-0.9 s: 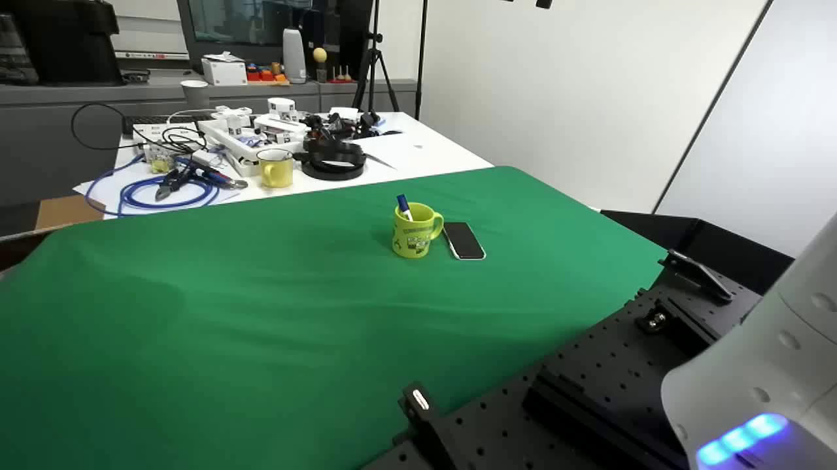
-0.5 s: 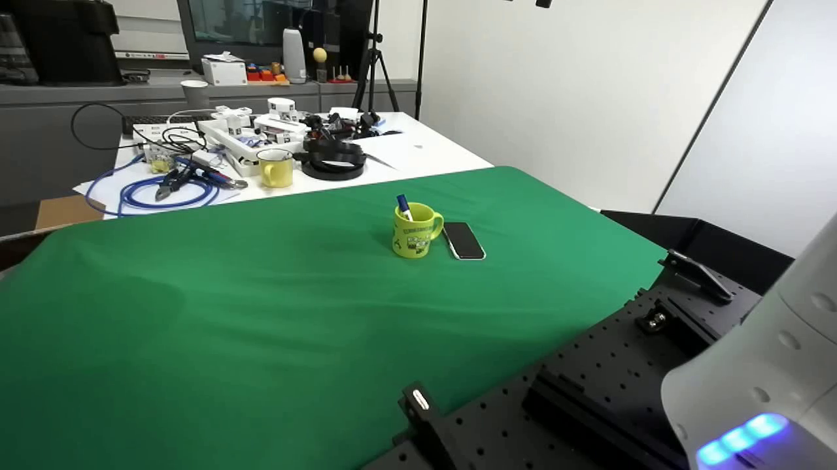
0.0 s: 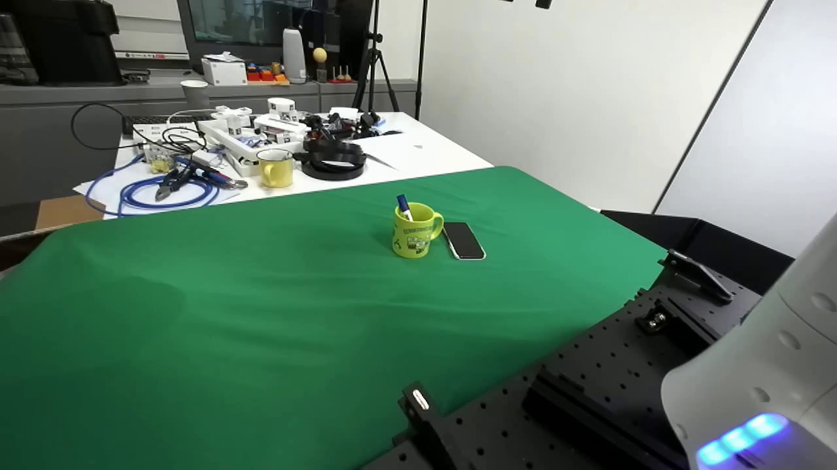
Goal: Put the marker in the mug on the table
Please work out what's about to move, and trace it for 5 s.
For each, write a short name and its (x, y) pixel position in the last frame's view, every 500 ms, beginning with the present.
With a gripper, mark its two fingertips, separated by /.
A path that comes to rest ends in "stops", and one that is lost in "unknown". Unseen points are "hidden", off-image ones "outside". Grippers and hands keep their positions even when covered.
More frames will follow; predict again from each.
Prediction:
gripper: (540, 6)/outside (511, 44)/(489, 42) (462, 74)/(444, 77) (425, 91)/(406, 93) (421, 94)/(401, 95) (420, 112)/(402, 115) (421, 142)/(404, 146) (416, 166)/(398, 171) (409, 176)/(389, 182) (404, 182)/(381, 188) (405, 188)/(381, 194)

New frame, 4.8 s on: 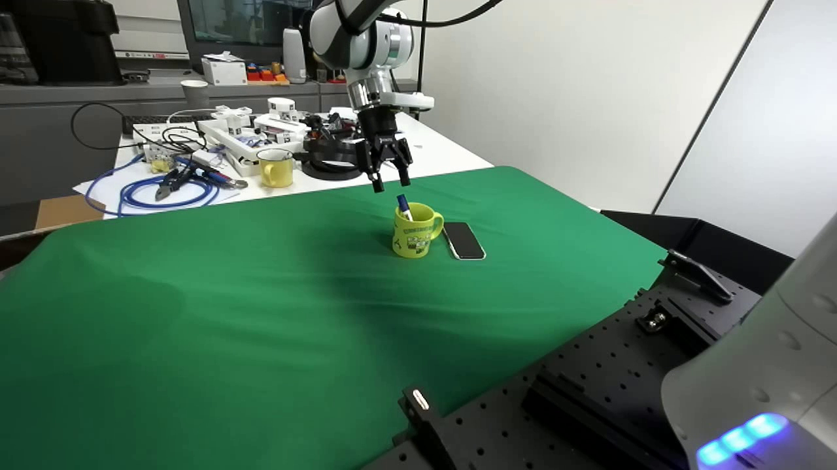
white marker with blue cap: (411, 222) (411, 222) (411, 222) (411, 222) (413, 218) (414, 195) (410, 182) (395, 181) (377, 205) (375, 246) (377, 267)
gripper: (405, 185)/(381, 191) (407, 191)/(383, 198) (408, 196)/(388, 202) (405, 202)/(397, 204) (409, 196)/(403, 198) (411, 170)/(405, 171) (408, 156)/(401, 155) (395, 151)/(388, 149) (374, 177)/(369, 176) (370, 218)/(365, 217) (375, 234)/(369, 233)

